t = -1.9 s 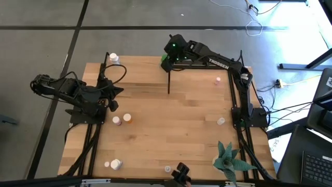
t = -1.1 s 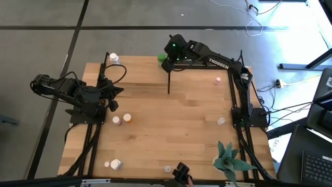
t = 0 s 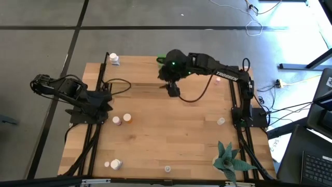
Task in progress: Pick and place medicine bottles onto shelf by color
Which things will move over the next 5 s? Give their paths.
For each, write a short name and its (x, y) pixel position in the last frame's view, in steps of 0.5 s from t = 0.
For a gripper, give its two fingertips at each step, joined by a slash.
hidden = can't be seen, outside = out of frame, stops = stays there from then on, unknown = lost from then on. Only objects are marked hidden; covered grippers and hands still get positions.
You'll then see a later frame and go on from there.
robot's left gripper: (113, 110)/(113, 110) (111, 116)/(111, 116) (112, 117)/(112, 117) (112, 116)/(112, 116) (110, 113)/(113, 120) (113, 117)/(117, 124) (114, 117)/(118, 125) (115, 117)/(120, 124) (116, 116)/(120, 122) (116, 118)/(119, 122) (112, 113)/(115, 117)
robot's right gripper: (160, 88)/(158, 79) (163, 103)/(158, 94) stops

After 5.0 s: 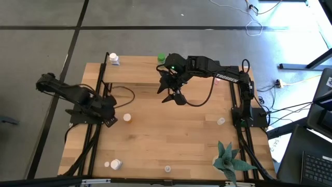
purple bottle with white cap: hidden (115, 105) hidden hidden hidden hidden (137, 59) stops
robot's left gripper: (112, 113)/(115, 117) (113, 101)/(116, 105) (120, 85)/(123, 89) (127, 71)/(131, 74) (131, 61)/(135, 63) (135, 57)/(139, 59) stops
robot's right gripper: (162, 103)/(158, 94) (162, 103)/(158, 94) (160, 102)/(156, 93) (159, 86)/(160, 76) (160, 76)/(164, 67) stops

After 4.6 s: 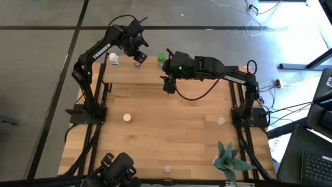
robot's left gripper: (136, 57)/(140, 59) (137, 57)/(141, 60) (136, 56)/(141, 59) (135, 56)/(141, 60) (135, 51)/(142, 56) (129, 51)/(135, 58) (122, 71)/(128, 78) (115, 99)/(122, 106) (118, 108)/(124, 114) (118, 110)/(125, 119) (119, 108)/(126, 117)

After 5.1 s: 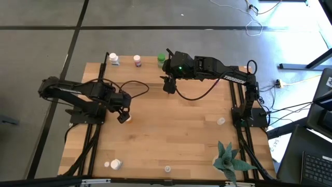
robot's left gripper: (119, 108)/(127, 117) (122, 107)/(129, 118) (123, 106)/(130, 116) (122, 104)/(129, 115) (122, 104)/(129, 115) (122, 105)/(129, 115) (124, 110)/(131, 120) (124, 112)/(131, 122) (125, 113)/(131, 122) (126, 114)/(133, 123) (127, 116)/(132, 122)
robot's right gripper: (160, 77)/(164, 67) (160, 77)/(163, 67) (160, 77)/(163, 67) (157, 79)/(161, 69) (166, 109)/(160, 101) (163, 105)/(158, 96) stops

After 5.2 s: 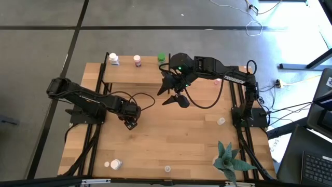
robot's left gripper: (127, 117)/(131, 122) (124, 114)/(127, 119) (118, 102)/(122, 108) (121, 83)/(126, 88) (121, 68)/(126, 71) (122, 61)/(127, 64) (125, 59)/(129, 63) stops
robot's right gripper: (162, 105)/(158, 96) (162, 105)/(158, 96) (162, 105)/(158, 96) (158, 100)/(155, 90) (156, 78)/(158, 67) stops

